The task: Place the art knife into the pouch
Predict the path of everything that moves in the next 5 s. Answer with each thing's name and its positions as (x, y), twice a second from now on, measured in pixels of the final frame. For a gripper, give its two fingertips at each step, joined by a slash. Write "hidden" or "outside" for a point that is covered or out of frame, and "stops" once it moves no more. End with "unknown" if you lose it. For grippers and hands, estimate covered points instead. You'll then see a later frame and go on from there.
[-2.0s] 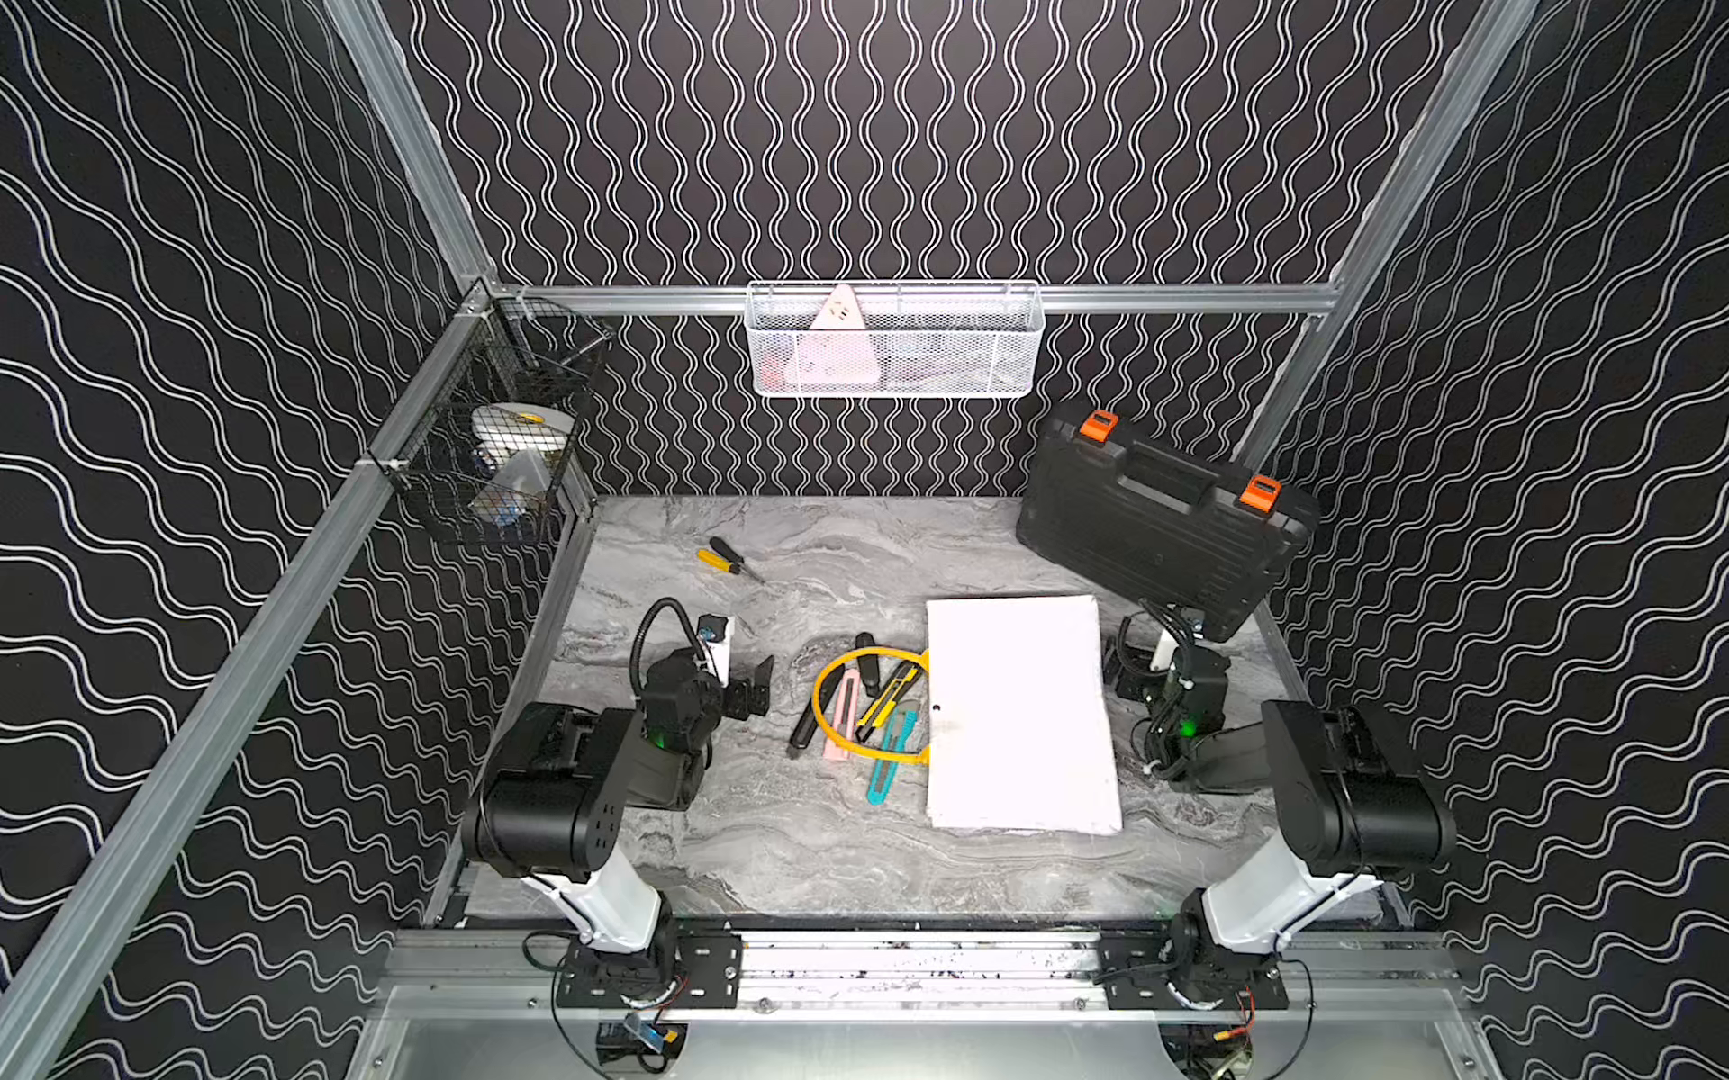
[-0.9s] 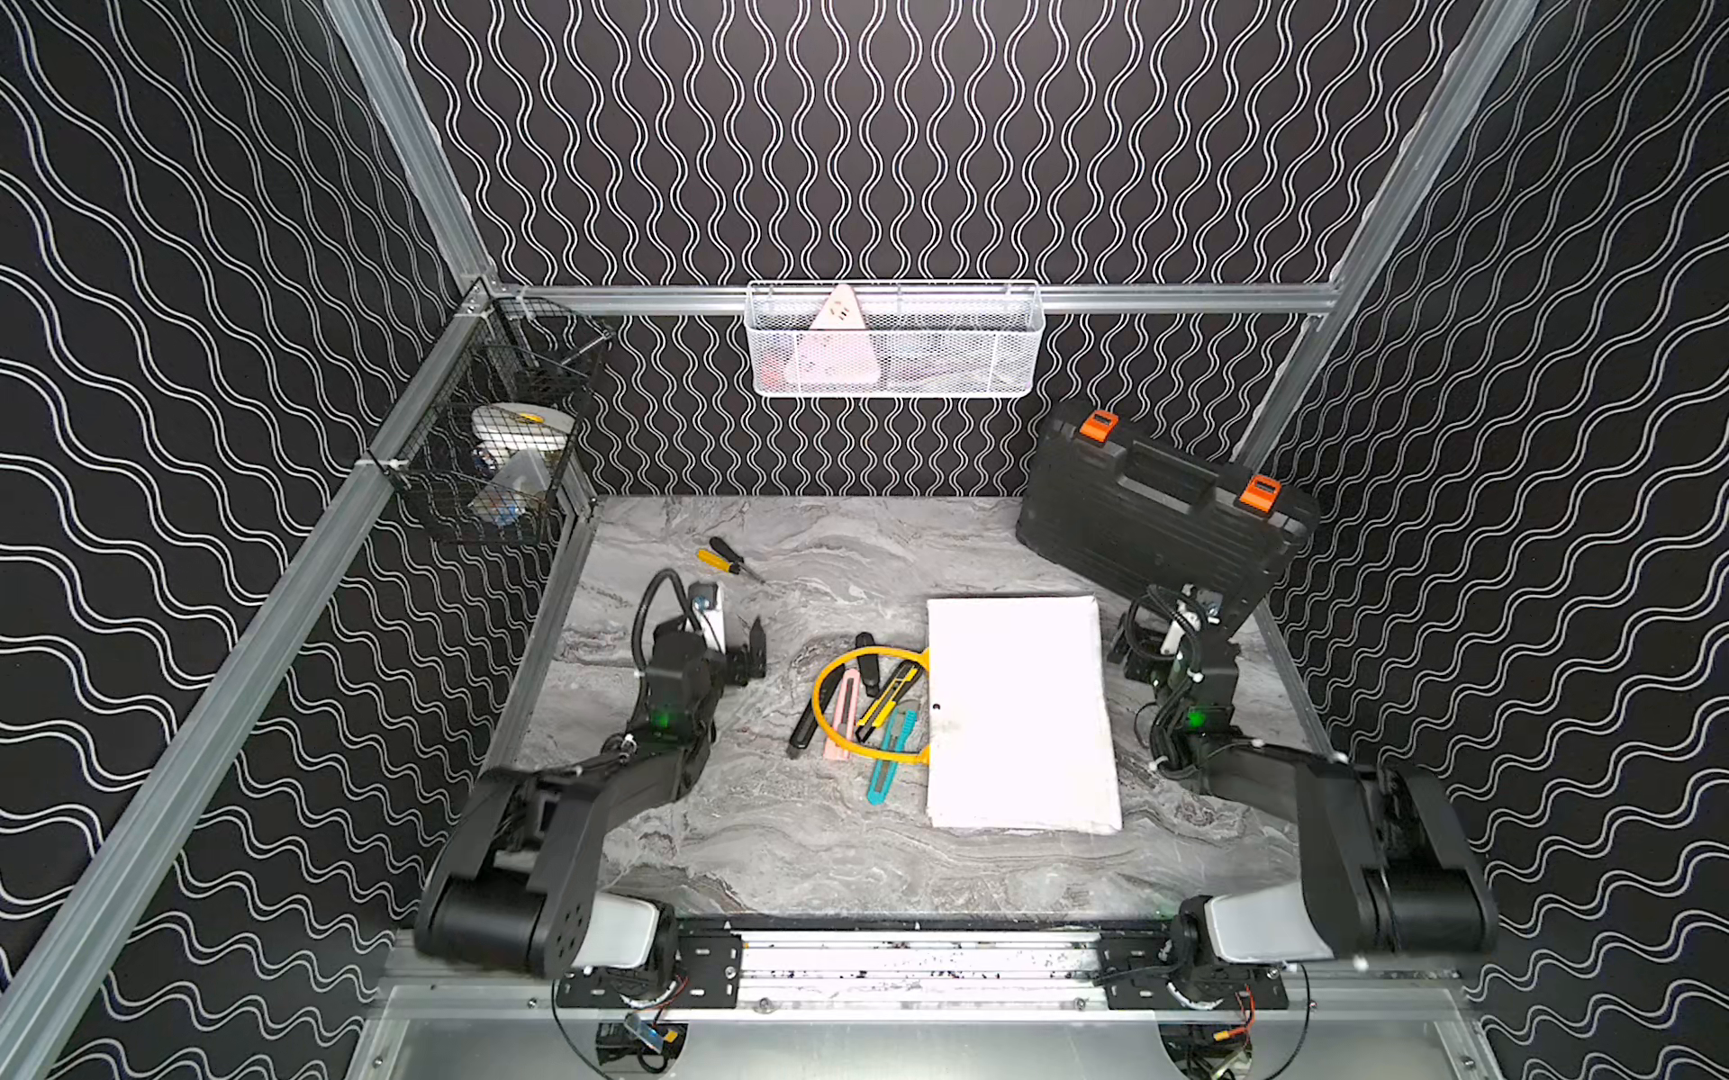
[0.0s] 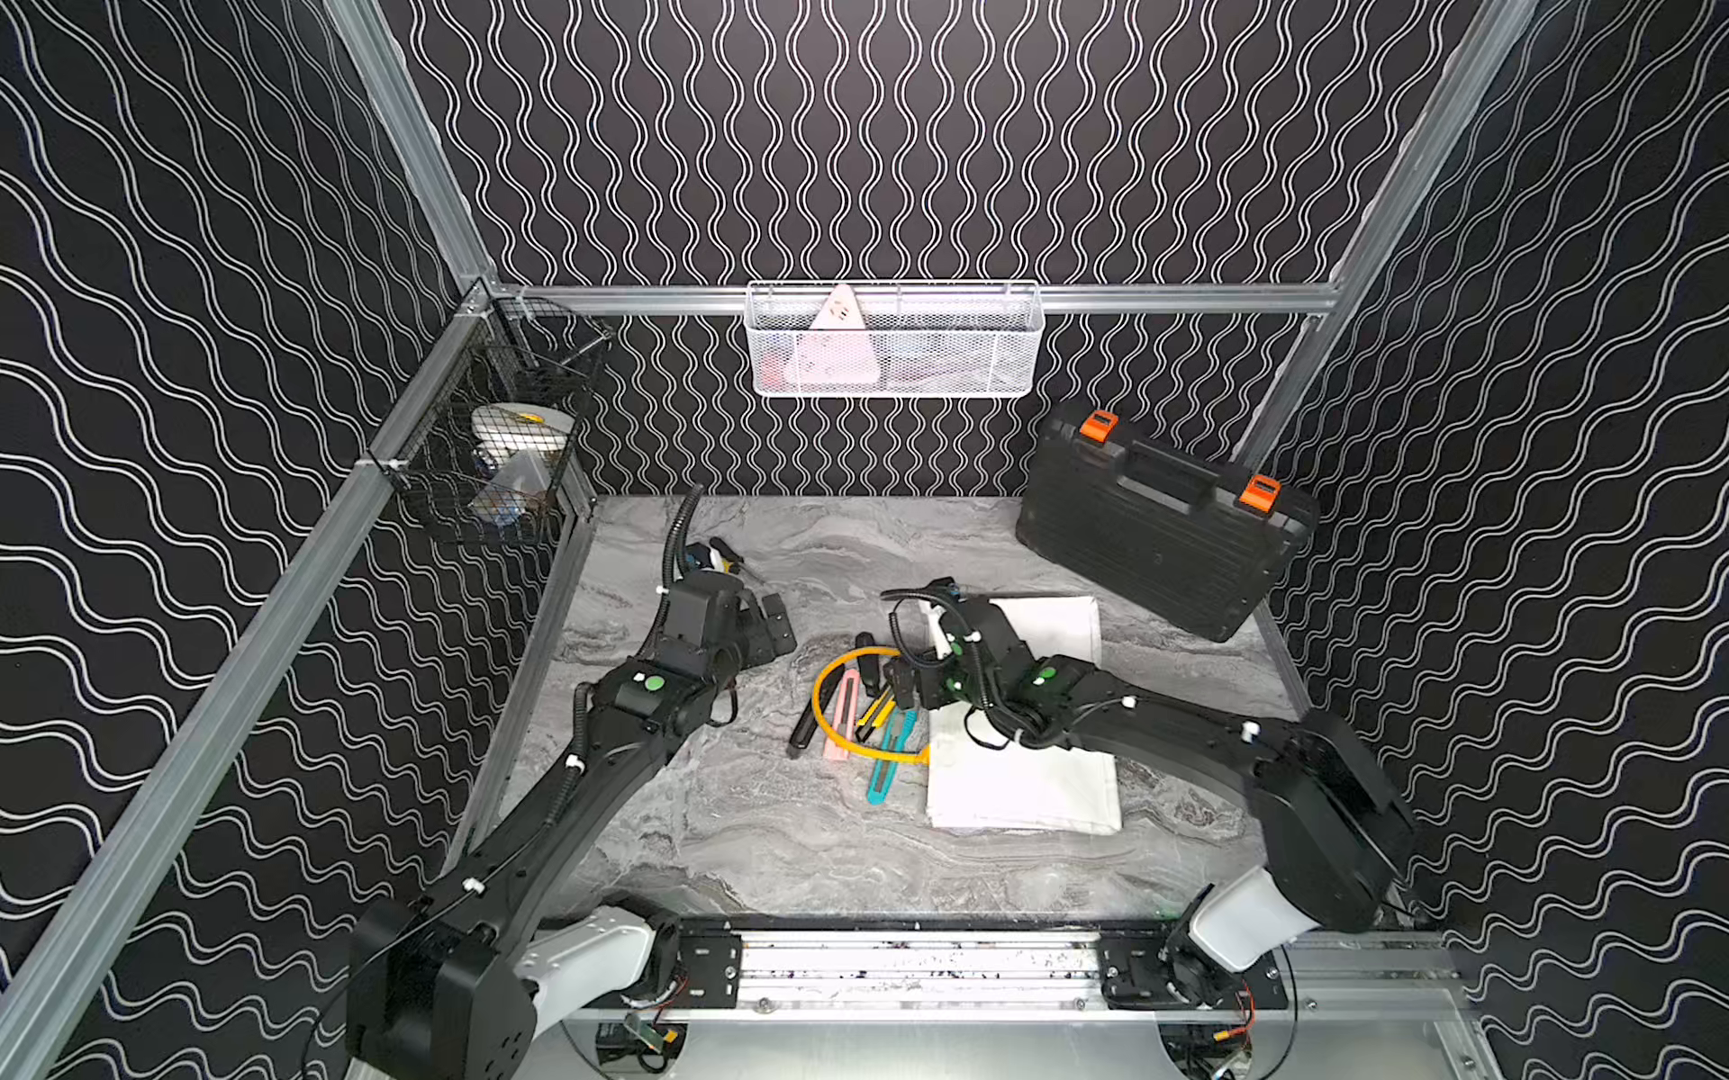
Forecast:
white pouch with yellow handles: (1019, 713) (1019, 713) (1019, 713) (1024, 713) (991, 707) (1013, 688) (1024, 683) (1029, 671) stops
robot's left gripper: (717, 627)/(783, 606) (698, 640)/(766, 615) (692, 647)/(759, 622) (692, 654)/(758, 630) (713, 659)/(777, 637) (806, 670)/(860, 650) (912, 654)/(960, 634) (959, 648)/(961, 647) (1002, 622)/(1004, 622) stops
robot's right gripper: (883, 670)/(940, 654) (816, 704)/(852, 689) (800, 718)/(825, 706) (814, 712)/(817, 711) (834, 623)/(836, 622) (963, 550)/(966, 550) (997, 526)/(1001, 526) (1041, 518)/(1044, 518) (1149, 535)/(1214, 554) (1089, 569)/(1158, 587) (1059, 598)/(1116, 622)

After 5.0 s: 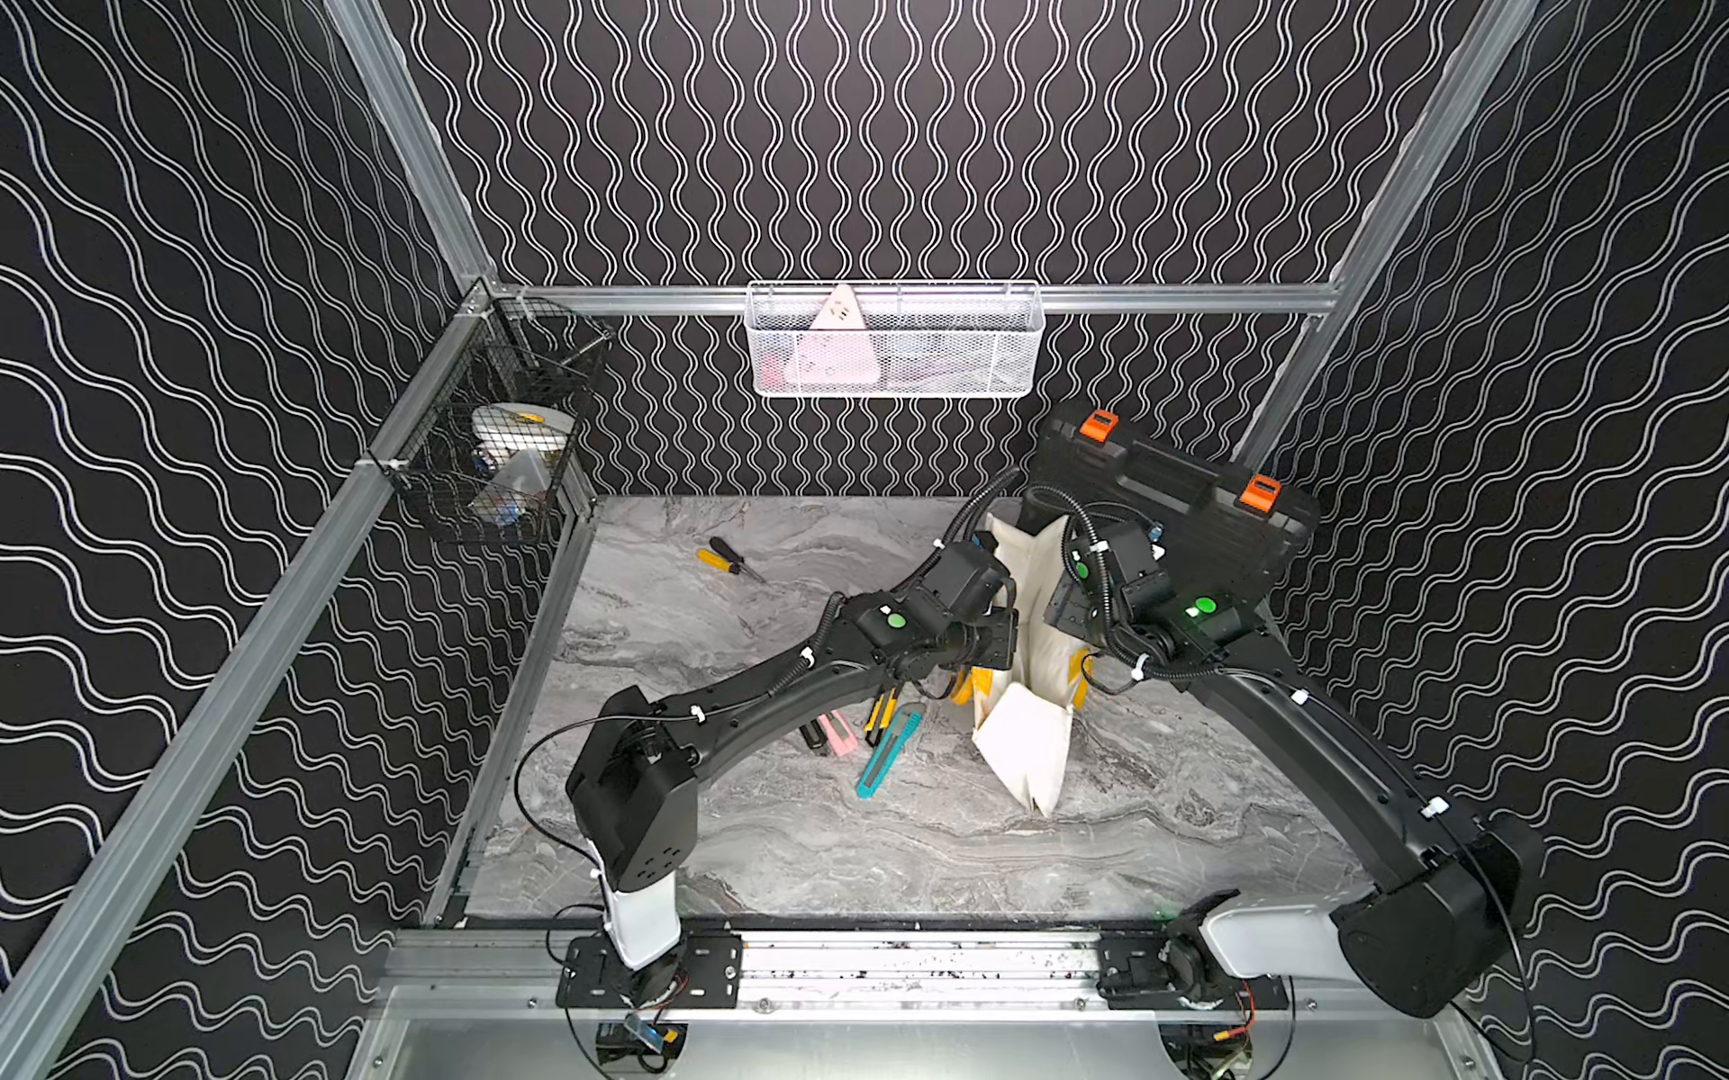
white pouch with yellow handles: (1027, 664) (1013, 664) (1004, 652) (1025, 666) (1051, 684) (1062, 693) (1033, 678) (1004, 664) (987, 656) (1002, 659) (1014, 651)
robot's left gripper: (1007, 629)/(1008, 629) (998, 624)/(999, 625) (912, 594)/(914, 594) (941, 639)/(942, 639) (1000, 649)/(1001, 649) (998, 646)/(1000, 647) (978, 630)/(980, 630) (900, 601)/(901, 601) (859, 587)/(860, 587) (894, 616)/(895, 616) (914, 621)/(916, 621)
robot's right gripper: (1057, 600)/(1114, 624) (1047, 632)/(1047, 632) (1114, 620)/(1115, 620) (1155, 652)/(1156, 652) (1146, 613)/(1193, 624) (1070, 618)/(1106, 631) (1006, 693)/(1040, 703) (987, 718)/(1025, 724) (1004, 705)/(1041, 712) (990, 693)/(1037, 698) (944, 643)/(993, 642)

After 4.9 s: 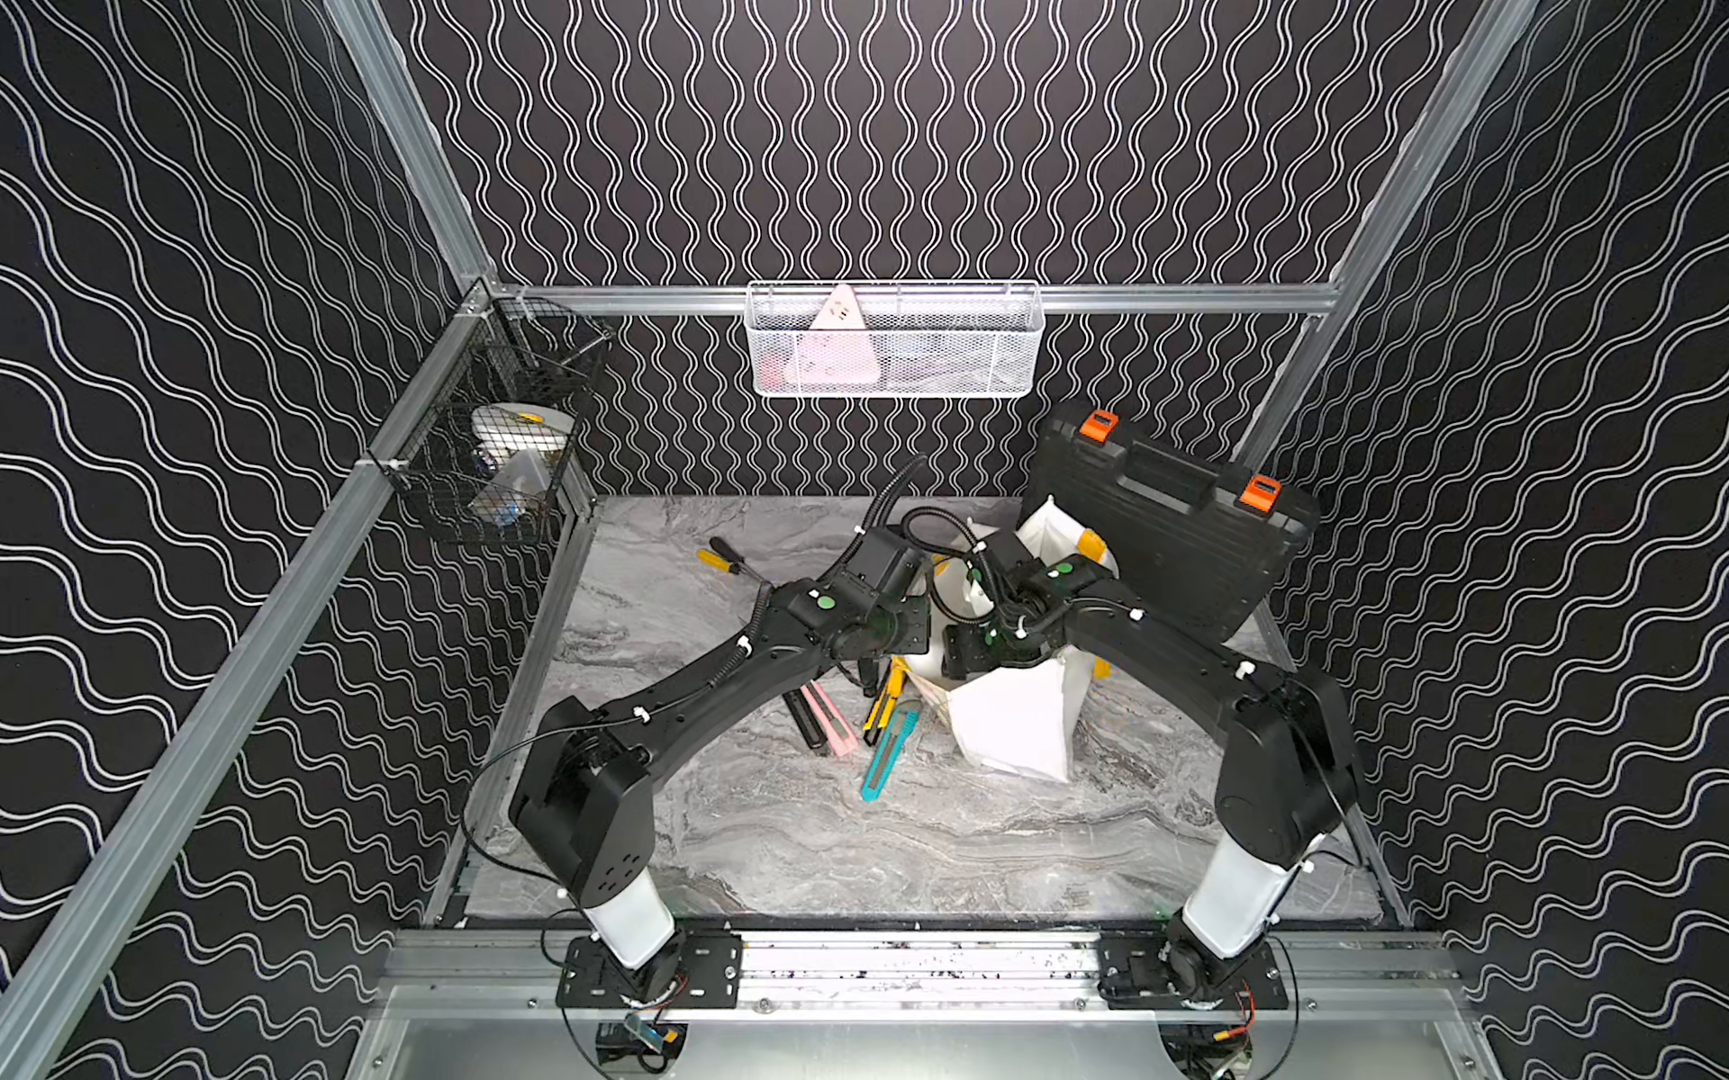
robot's left gripper: (914, 621)/(916, 621) (916, 616)/(918, 616) (914, 616)/(915, 616) (915, 621)/(916, 621) (911, 619)/(913, 619) (898, 628)/(900, 628) (884, 615)/(920, 615) (811, 592)/(863, 588) (785, 689)/(835, 689) (840, 705)/(885, 710) (870, 699)/(910, 704)
robot's right gripper: (940, 672)/(989, 670) (1017, 590)/(1072, 599) (1076, 597)/(1132, 613) (1096, 592)/(1153, 609) (1107, 625)/(1129, 632) (1106, 626)/(1107, 627) (1085, 635)/(1086, 636) (1104, 633)/(1105, 634) (1118, 631)/(1119, 631) stops

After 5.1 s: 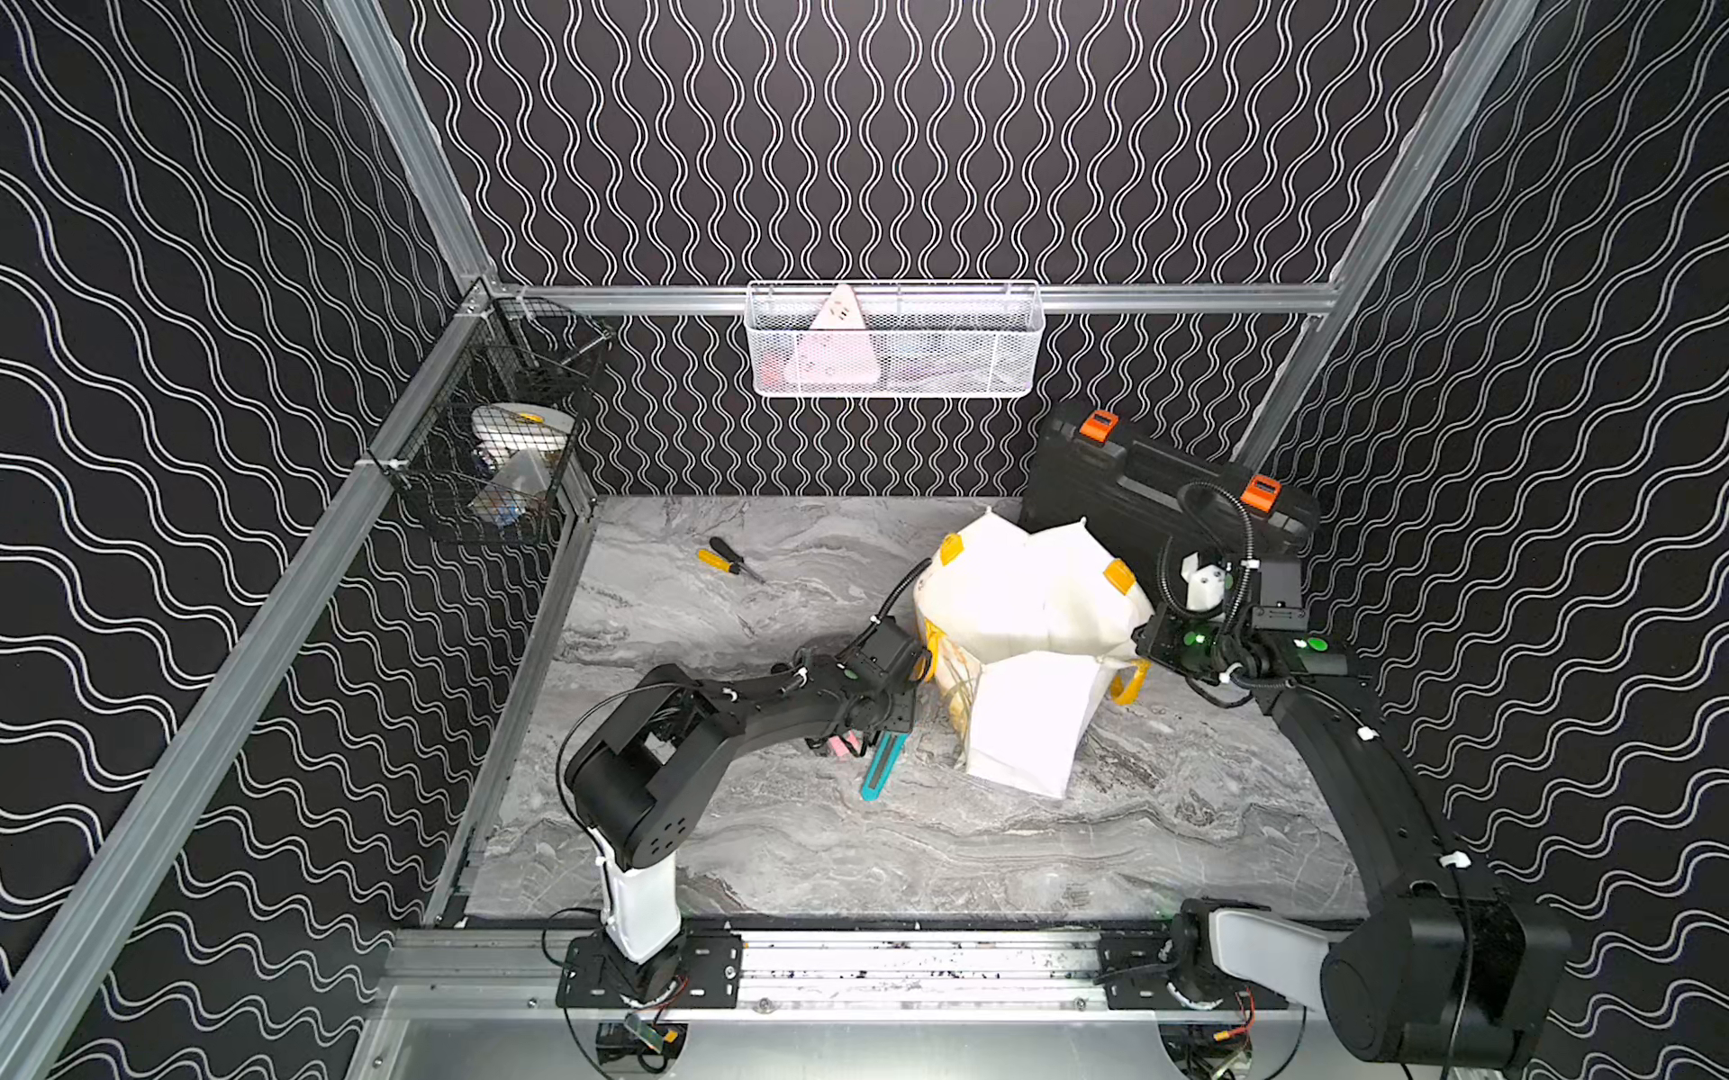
yellow and black art knife: hidden hidden hidden hidden (891, 540) (988, 597) (1046, 638) (1046, 651) hidden hidden hidden
teal art knife: (889, 753) (905, 745) (924, 751) stops
robot's left gripper: (873, 700)/(908, 704) (869, 697)/(899, 701) (855, 701)/(871, 702) (837, 655)/(856, 656) (877, 556)/(897, 558) (1021, 597)/(1038, 604) (1036, 669)/(1050, 678) (1029, 650)/(1043, 660) (1016, 677)/(1030, 686) (1050, 723)/(1064, 733) (1002, 713)/(1016, 723)

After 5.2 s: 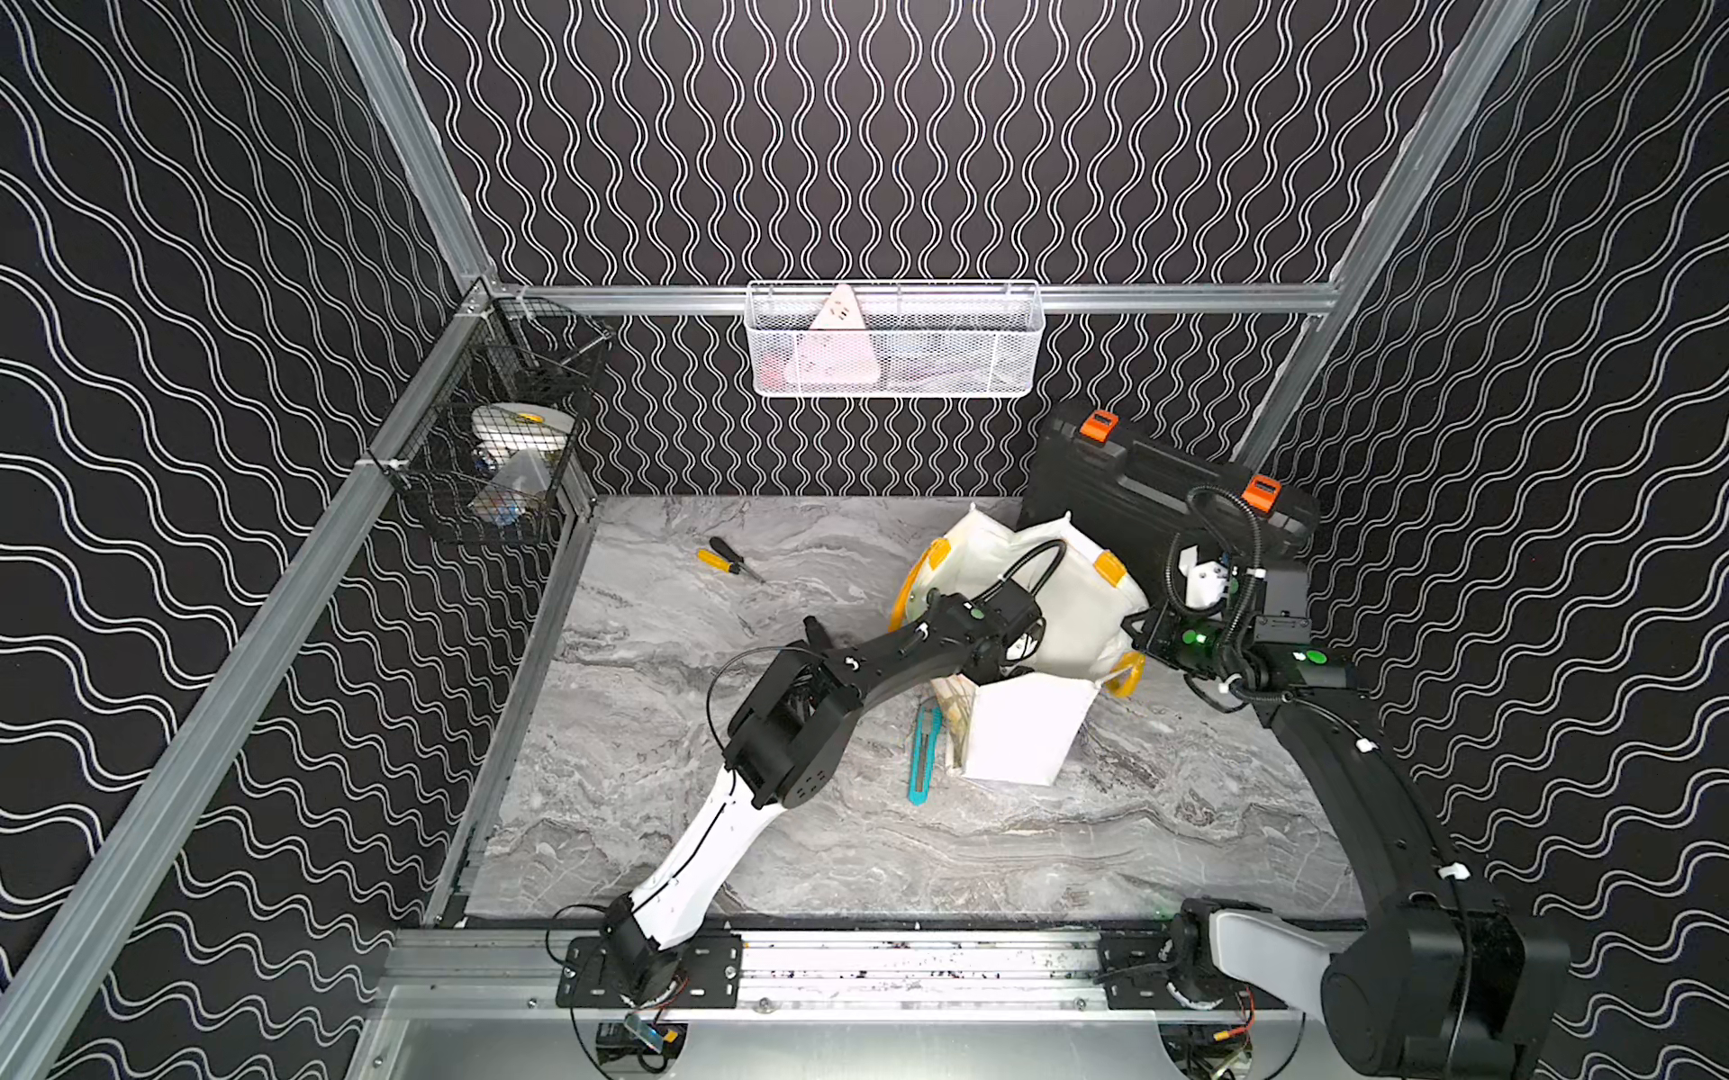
robot's left gripper: (982, 700)/(995, 710) (968, 698)/(981, 708) (959, 689)/(974, 698) (987, 680)/(1010, 694) (1018, 636)/(1049, 653) (1016, 575)/(1053, 593) (885, 574)/(925, 587) (835, 676)/(872, 686) (870, 710)/(905, 719) (903, 734)/(938, 745) (907, 736)/(940, 748)

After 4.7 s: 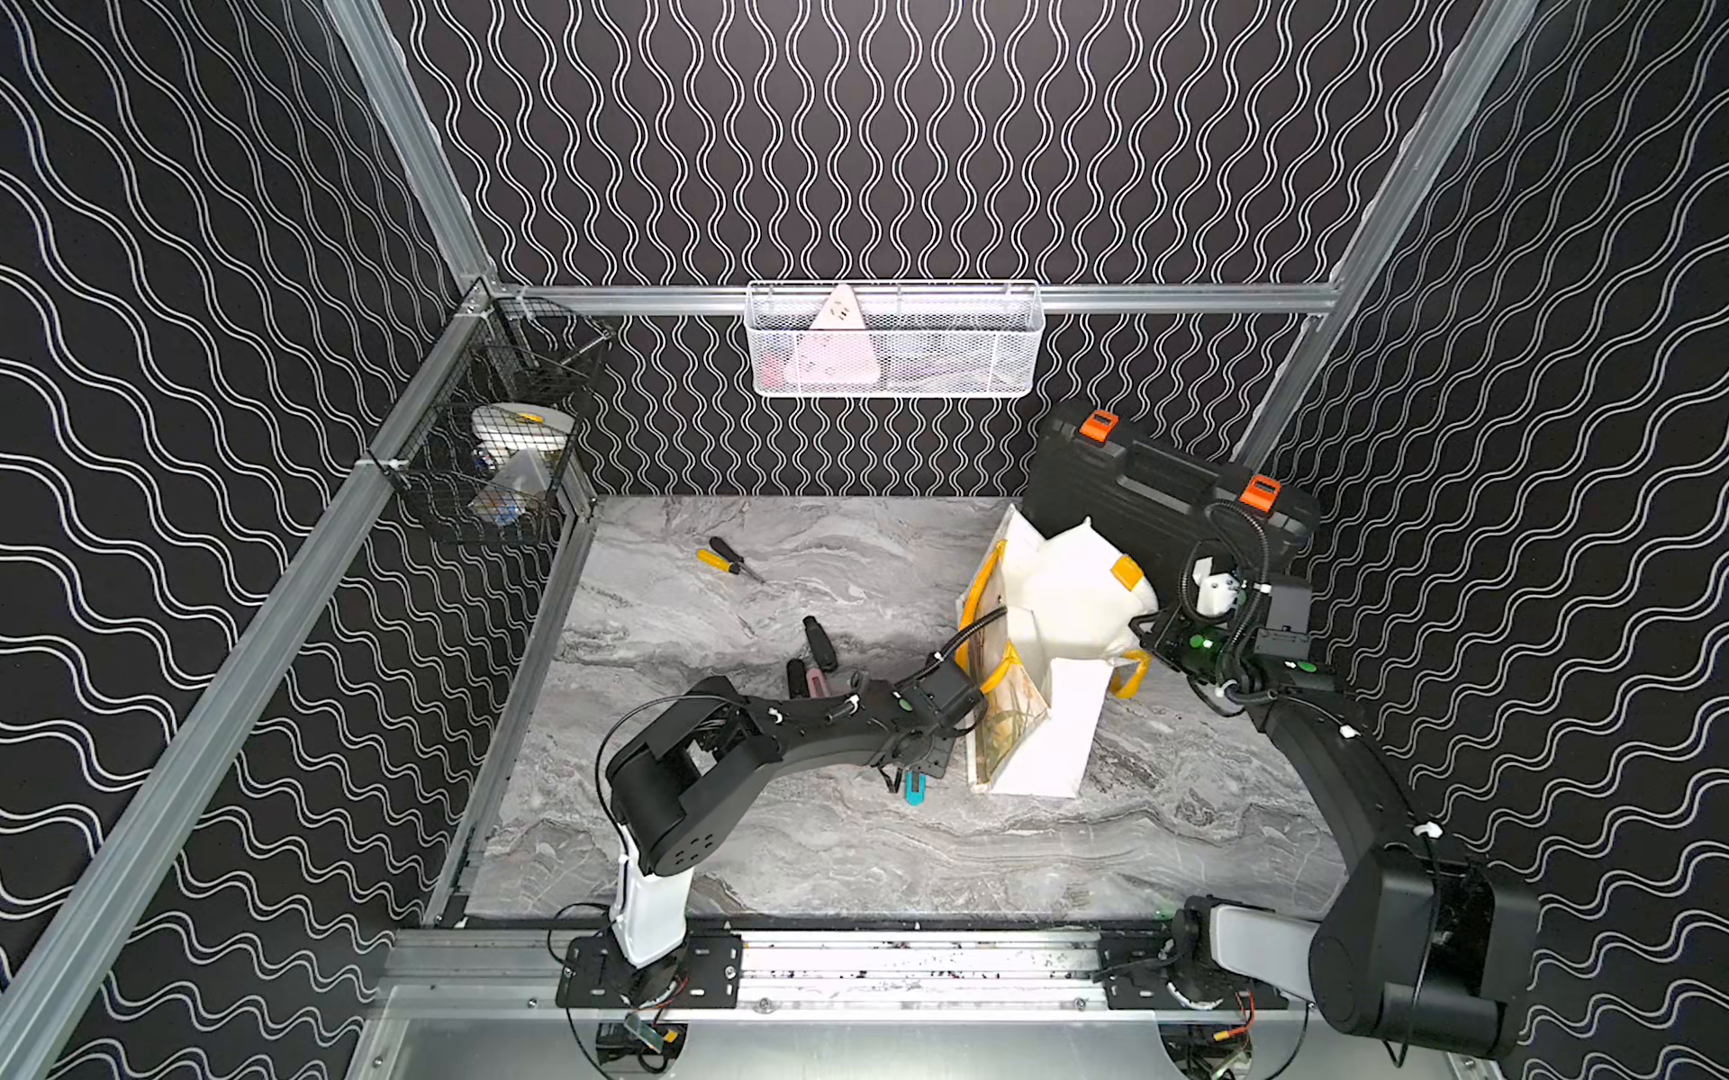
teal art knife: (918, 751) (918, 751) (906, 746) (884, 739) (871, 734) (870, 738) (870, 742) hidden hidden (889, 713) (947, 628)
robot's left gripper: (906, 737)/(941, 749) (909, 735)/(934, 744) (904, 734)/(921, 739) (863, 723)/(882, 726) (845, 719)/(887, 728) (833, 722)/(893, 735) (855, 731)/(890, 739) (860, 731)/(881, 735) (855, 749)/(877, 756) (867, 699)/(890, 706) (918, 600)/(941, 607)

